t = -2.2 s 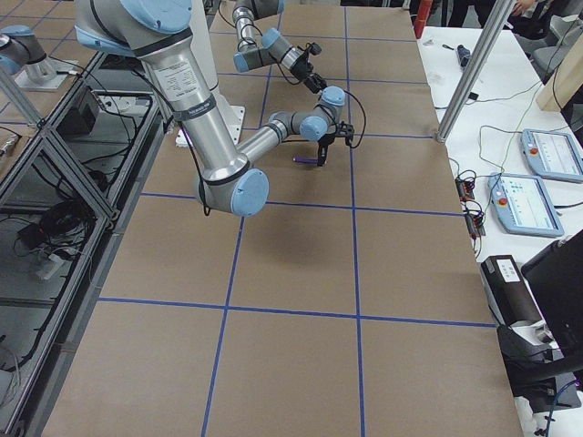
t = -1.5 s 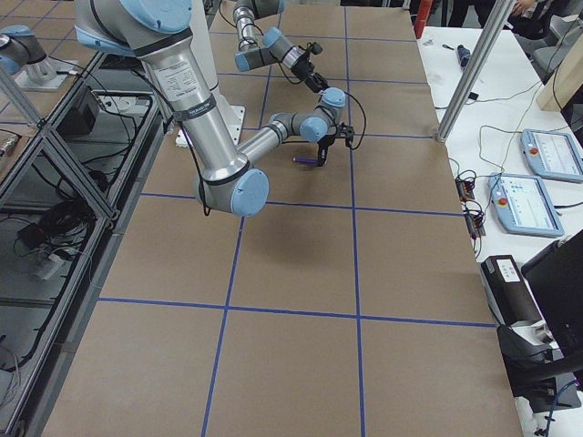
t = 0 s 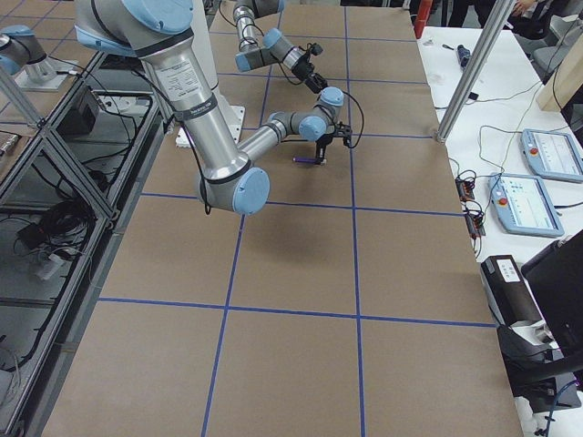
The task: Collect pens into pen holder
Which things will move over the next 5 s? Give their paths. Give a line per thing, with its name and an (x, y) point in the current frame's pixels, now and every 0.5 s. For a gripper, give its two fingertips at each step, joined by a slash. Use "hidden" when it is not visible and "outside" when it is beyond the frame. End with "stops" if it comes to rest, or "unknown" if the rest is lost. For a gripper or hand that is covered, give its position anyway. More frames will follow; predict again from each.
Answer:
purple marker pen: (310, 161) (313, 156) (316, 150) (329, 132) (342, 113) (340, 105) (331, 102) (328, 104) (327, 107) (326, 110) (323, 117)
robot's left gripper: (332, 95)/(328, 100) (332, 95)/(328, 100) (337, 88)/(332, 93) (342, 76)/(338, 81) (342, 64)/(341, 70) (343, 55)/(340, 64) stops
robot's right gripper: (317, 158)/(317, 164) (318, 159)/(318, 161) (324, 148)/(324, 151) (339, 128)/(339, 131) (348, 110)/(349, 113) (351, 96)/(352, 100) (335, 95)/(337, 98) (333, 99)/(334, 102) (331, 104)/(333, 107) (331, 105)/(333, 107) (328, 96)/(335, 108)

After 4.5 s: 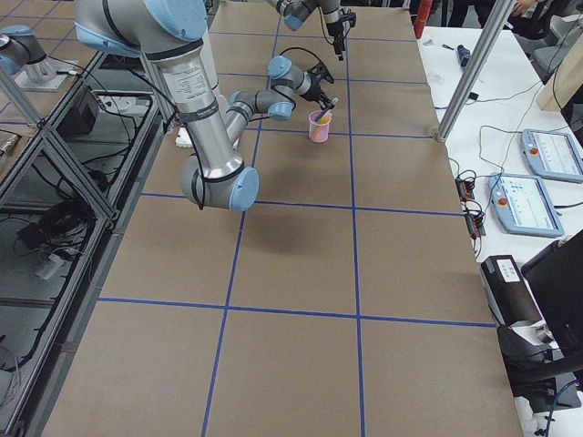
purple marker pen: (326, 110) (323, 116) (320, 123) stops
robot's left gripper: (343, 53)/(341, 62) (343, 53)/(341, 62) (347, 44)/(345, 53) (356, 26)/(352, 36) (360, 9)/(354, 20) (352, 2)/(347, 11) outside/(339, 6) outside/(333, 4) outside stops
robot's right gripper: (331, 105)/(333, 107) (328, 96)/(335, 108) (332, 92)/(341, 107) (346, 105)/(354, 122) (356, 133)/(365, 151) (351, 188)/(365, 209) (338, 235)/(350, 259) (339, 265)/(346, 294) (344, 269)/(349, 300) (343, 270)/(346, 302) (329, 284)/(330, 317)

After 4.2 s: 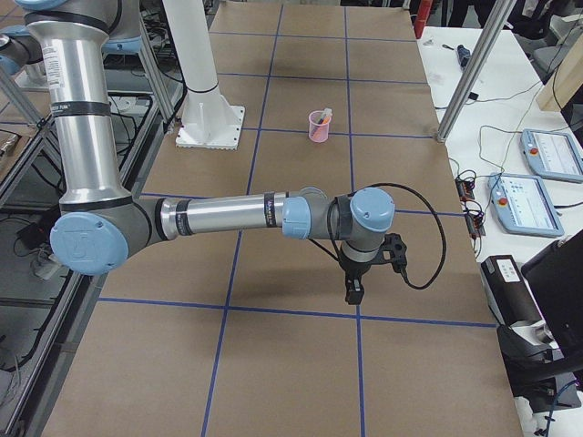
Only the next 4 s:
robot's right gripper: (345, 266)/(349, 298) (339, 275)/(341, 308) (328, 286)/(326, 319) (335, 272)/(333, 305) stops

